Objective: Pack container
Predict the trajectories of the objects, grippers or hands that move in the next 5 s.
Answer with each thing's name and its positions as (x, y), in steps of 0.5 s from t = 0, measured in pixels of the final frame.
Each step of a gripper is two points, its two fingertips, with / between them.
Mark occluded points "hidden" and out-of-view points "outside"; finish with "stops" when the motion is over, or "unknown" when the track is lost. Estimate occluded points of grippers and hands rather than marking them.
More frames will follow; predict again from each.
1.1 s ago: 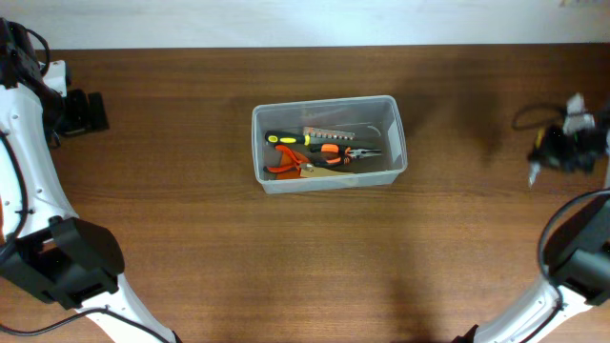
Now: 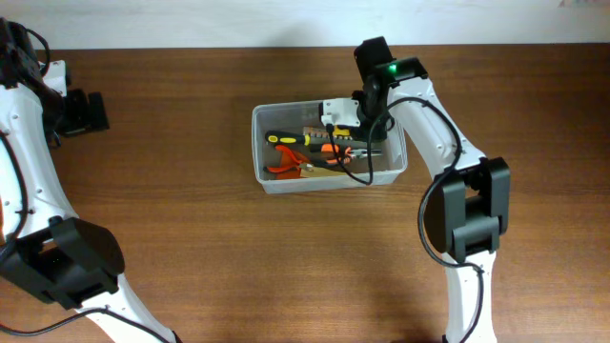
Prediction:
stubby yellow and black screwdriver: (356, 131) (355, 128) (354, 126) (354, 126) (352, 126) (344, 127) (334, 129) stops
clear plastic container: (329, 143) (329, 143) (329, 143) (329, 143) (327, 143) (316, 144) (302, 145) stops
robot's left gripper: (53, 138)/(106, 126) (53, 138)/(106, 126) (53, 138)/(106, 126) (50, 130)/(102, 117) (65, 125)/(114, 112) stops
robot's right gripper: (355, 134)/(355, 129) (357, 146)/(356, 106) (437, 54)/(493, 18) (531, 73)/(544, 76) (423, 132)/(423, 132) (390, 144)/(390, 144) (386, 141)/(390, 142) (420, 76)/(448, 72) (439, 63)/(513, 26) (495, 96)/(589, 65) (532, 111)/outside

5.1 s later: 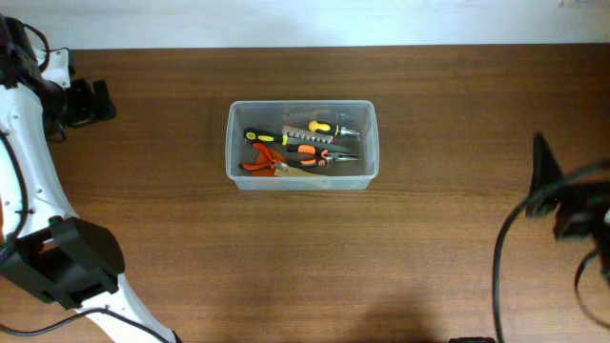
robot's left gripper: (66, 125)/(115, 111) (66, 125)/(115, 111) (66, 125)/(115, 111) (66, 125)/(115, 111) (66, 125)/(115, 111) (65, 122)/(115, 108) (35, 70)/(111, 68) (105, 98)/(179, 110) (133, 198)/(194, 202) (152, 213)/(206, 217) (156, 218)/(209, 222)
robot's right gripper: (534, 134)/outside (442, 224)/(499, 208) (414, 241)/(461, 230) stops

